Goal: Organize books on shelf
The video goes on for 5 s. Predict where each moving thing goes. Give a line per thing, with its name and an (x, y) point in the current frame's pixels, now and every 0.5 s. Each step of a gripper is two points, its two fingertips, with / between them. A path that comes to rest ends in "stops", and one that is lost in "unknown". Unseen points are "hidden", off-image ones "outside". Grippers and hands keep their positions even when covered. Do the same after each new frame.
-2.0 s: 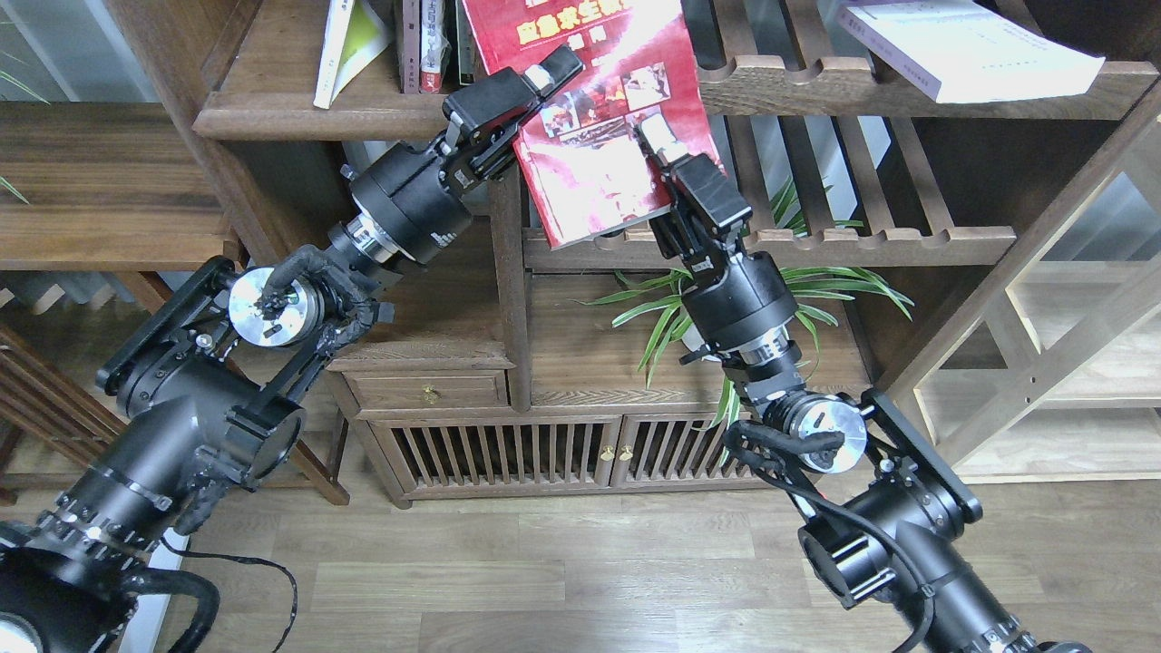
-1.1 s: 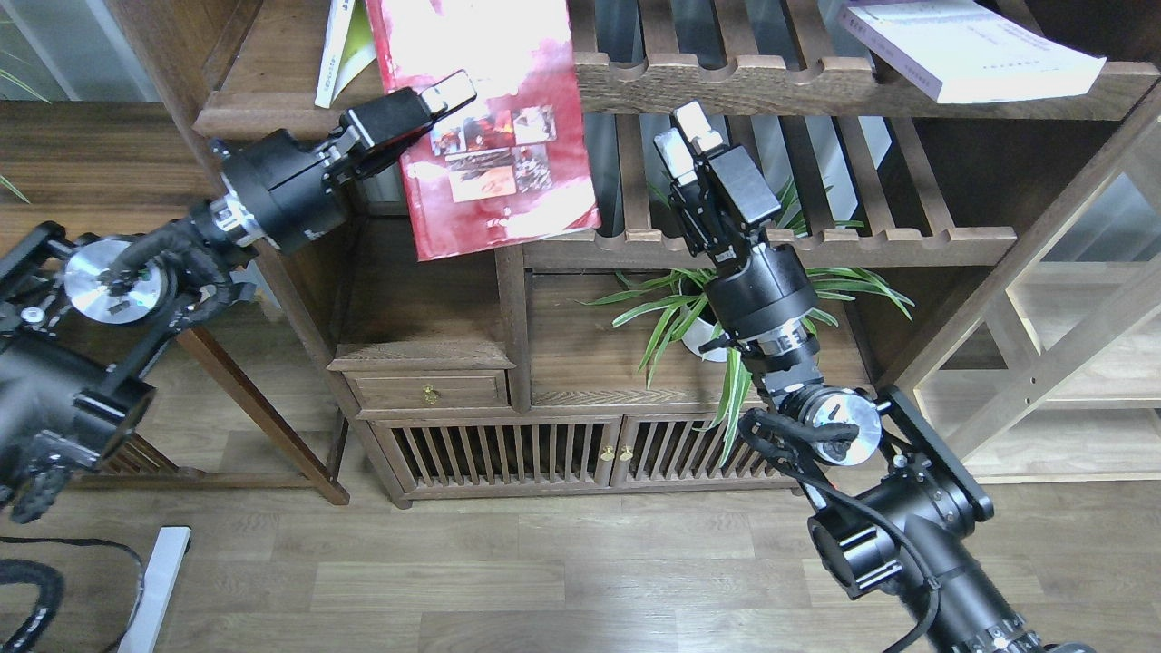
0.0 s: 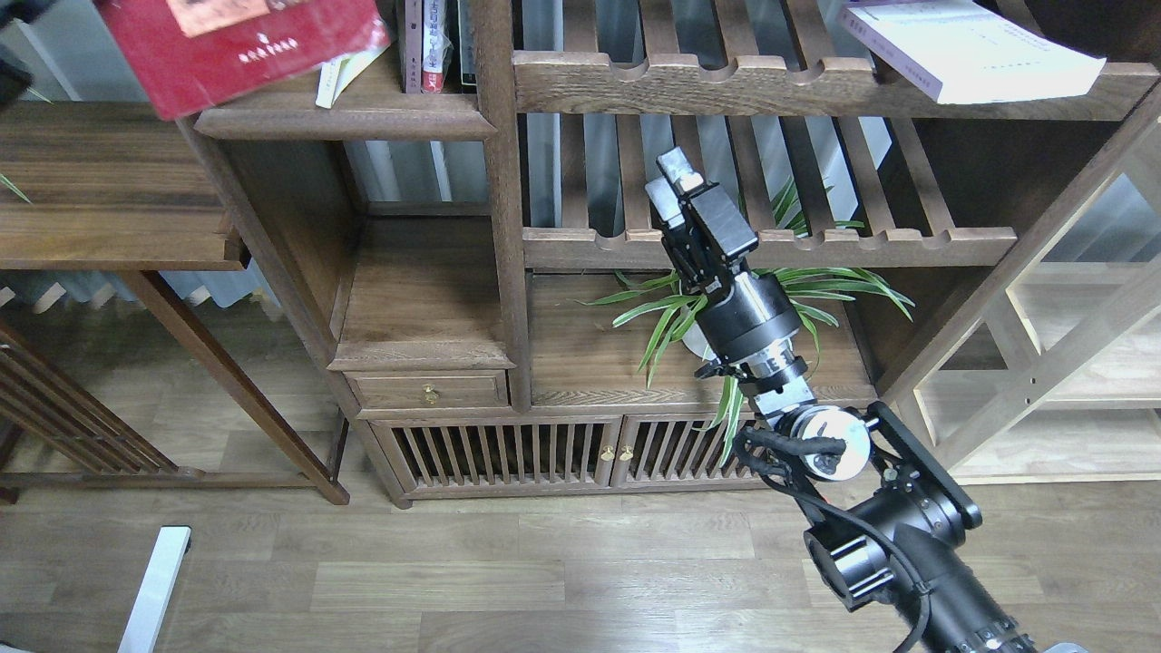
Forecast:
red book: (238, 18) (155, 11) (186, 13) (174, 13) (174, 8) (187, 5) (215, 4) (215, 2) (234, 2) (268, 5) (283, 9)
robot's right gripper: (683, 157)/(625, 187) (670, 182)/(615, 213) (666, 196)/(611, 228) (663, 206)/(607, 240) (668, 203)/(610, 237) (687, 192)/(628, 223) (708, 186)/(647, 216) (701, 190)/(640, 220) (716, 184)/(655, 212) (727, 179)/(665, 207) (735, 179)/(673, 206)

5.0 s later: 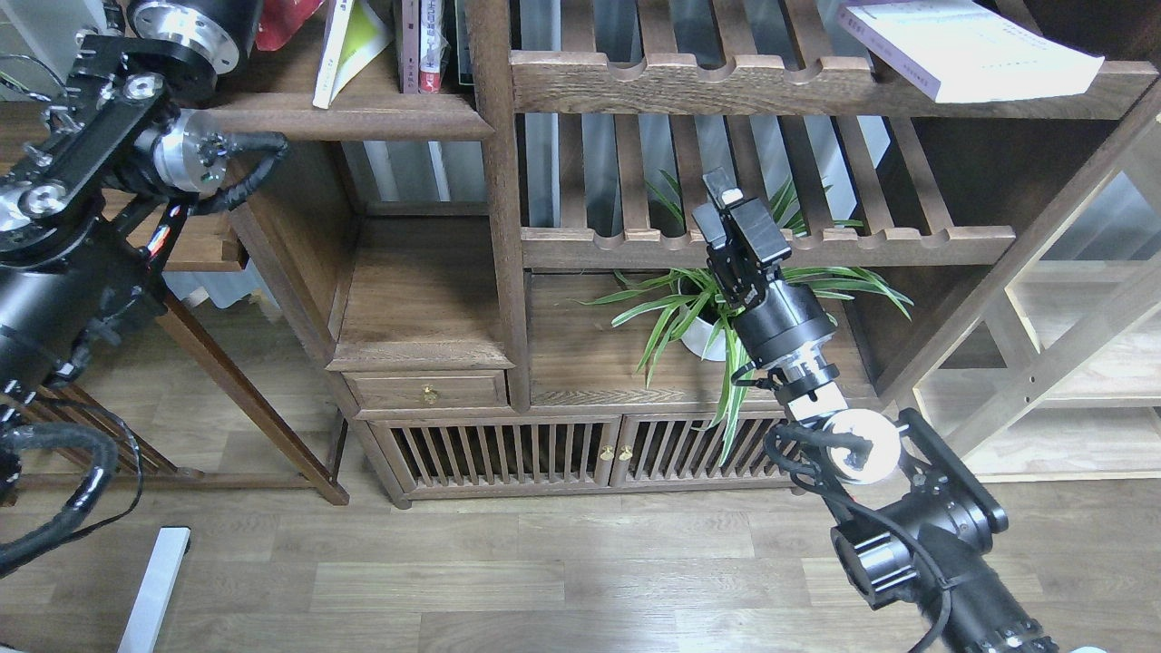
red book: (285, 9) (294, 28) stops
robot's left gripper: outside outside outside outside outside outside outside outside outside outside/(604, 1) (577, 65)/(673, 153)
robot's right gripper: (735, 179)/(673, 206) (737, 180)/(675, 207) (738, 184)/(676, 210) (744, 183)/(682, 210) (746, 186)/(684, 214) (754, 183)/(685, 213) (802, 152)/(724, 174) (848, 134)/(767, 151) (915, 136)/(833, 151) (941, 111)/(857, 126) (1002, 94)/(912, 109)

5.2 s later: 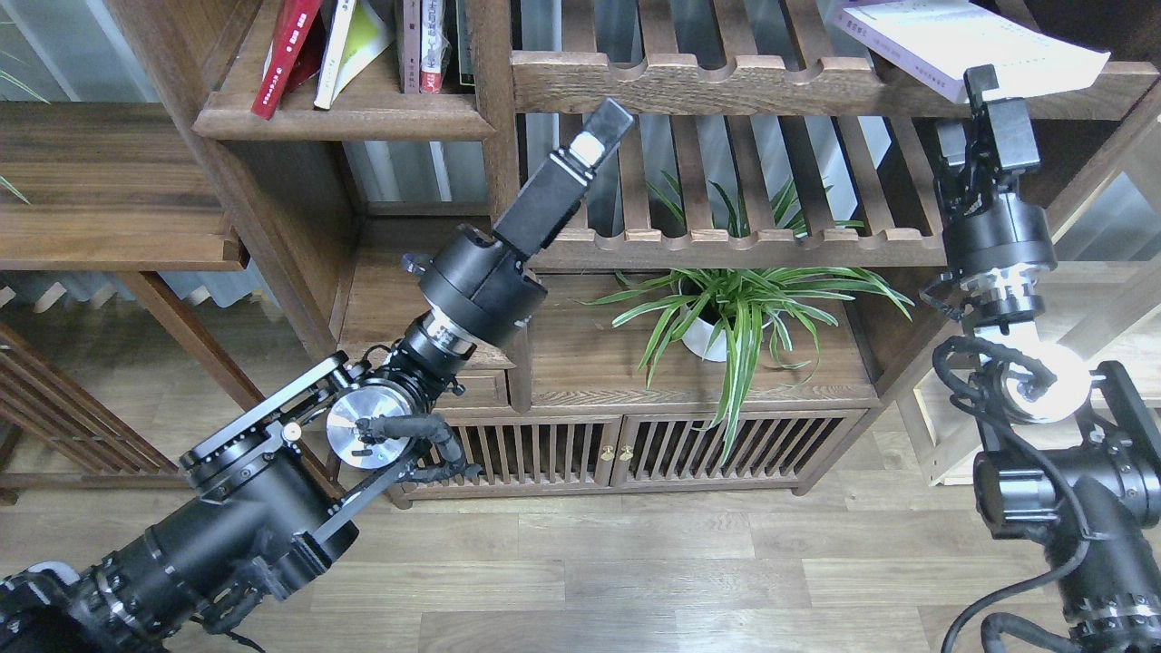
pale lavender book: (965, 42) (962, 42) (961, 42) (961, 39) (968, 26) (941, 23) (900, 24) (842, 29) (722, 49) (651, 75) (624, 92)
robot's left gripper: (589, 83)/(681, 171) (596, 95)/(686, 184) (596, 94)/(686, 183) (594, 98)/(684, 186) (586, 98)/(675, 186) (591, 92)/(681, 179) (589, 94)/(667, 178) (573, 48)/(653, 127) (551, 46)/(626, 121) (550, 36)/(627, 111) (552, 27)/(629, 103)
robot's right gripper: (1004, 89)/(913, 105) (1060, 58)/(966, 72) (1056, 62)/(967, 76) (1023, 54)/(973, 62) (1016, 33)/(1009, 34) (1048, 30)/(1043, 30) (987, 24)/(983, 25) (870, 47)/(865, 48) (772, 75)/(768, 76) (704, 106)/(699, 107) (684, 125)/(679, 127)

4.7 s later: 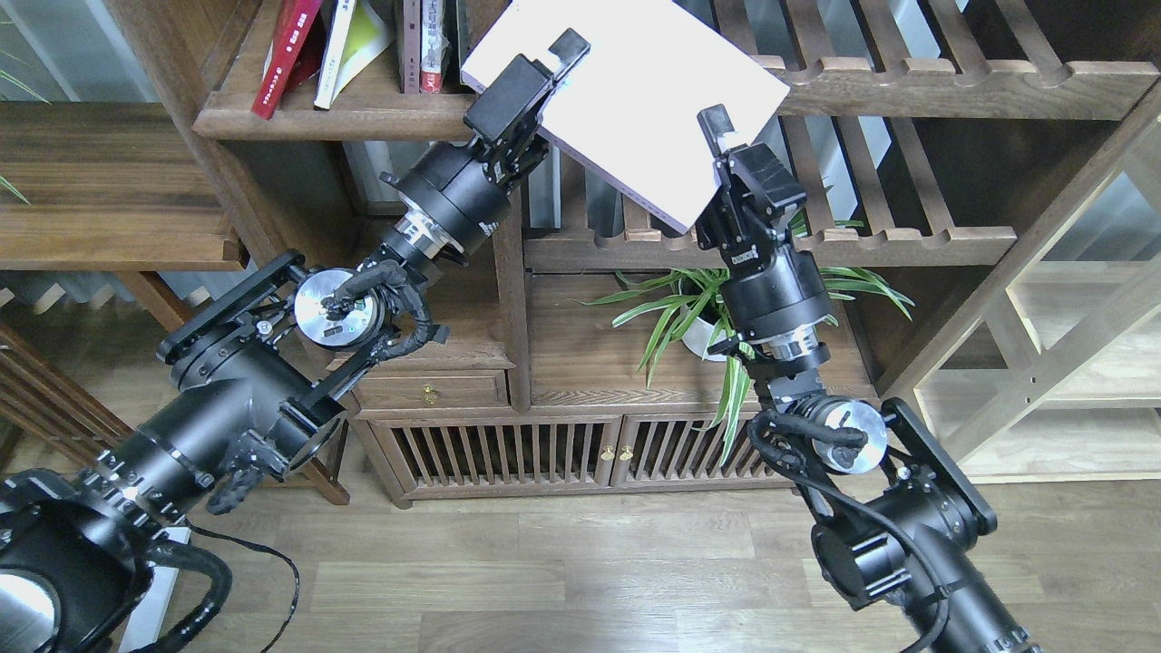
pale lavender book: (626, 87) (622, 96) (622, 91) (625, 86) (632, 84) (637, 83) (641, 82) (556, 51) (337, 12) hidden hidden
robot's left gripper: (552, 30)/(629, 106) (567, 25)/(635, 94) (595, 32)/(633, 72) (612, 33)/(620, 41) (628, 35)/(630, 38) (656, 29)/(659, 34) outside outside outside outside outside
robot's right gripper: (695, 116)/(690, 118) (684, 128)/(677, 131) (684, 129)/(678, 131) (682, 123)/(675, 126) (712, 101)/(659, 120) (747, 85)/(684, 104) (764, 97)/(701, 114) (814, 112)/(750, 128) (870, 129)/(799, 148) (891, 163)/(820, 182) (918, 173)/(845, 188)

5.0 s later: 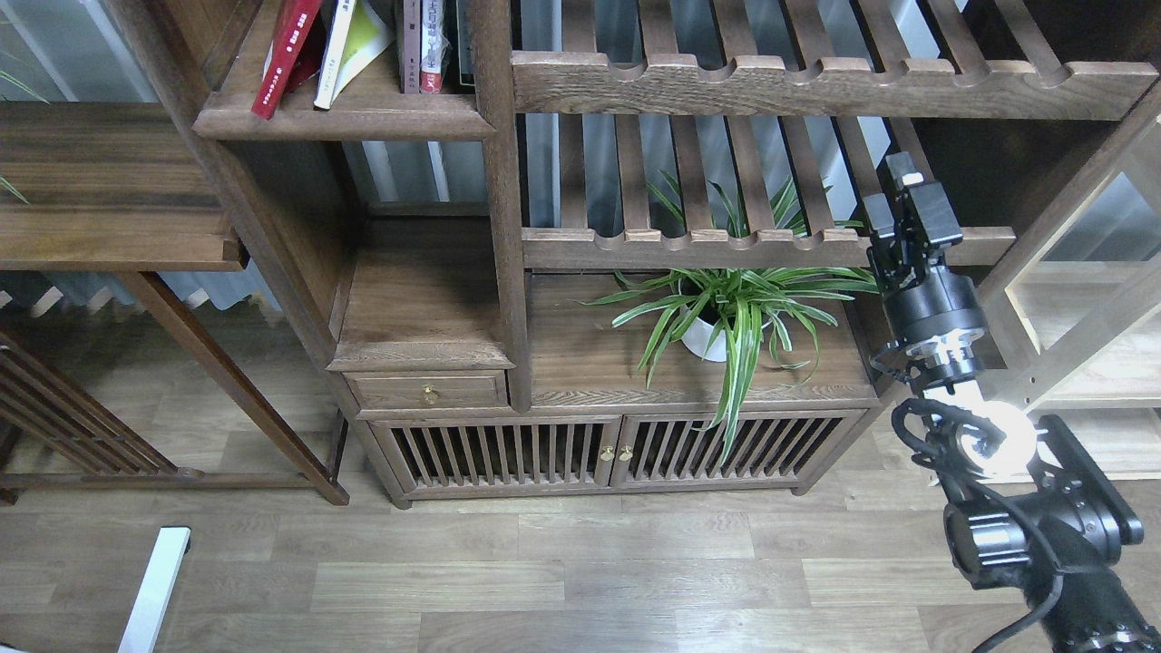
pale lavender book: hidden (127, 2) hidden hidden hidden hidden (232, 31) (250, 34) (259, 36) stops
robot's right gripper: (919, 173)/(847, 188) (948, 189)/(874, 201) (947, 189)/(874, 200) (948, 188)/(875, 198) (948, 189)/(875, 200) (949, 183)/(876, 194) (959, 173)/(885, 185) (962, 171)/(887, 184) (964, 156)/(886, 169) (966, 137)/(881, 151) (937, 97)/(850, 112)

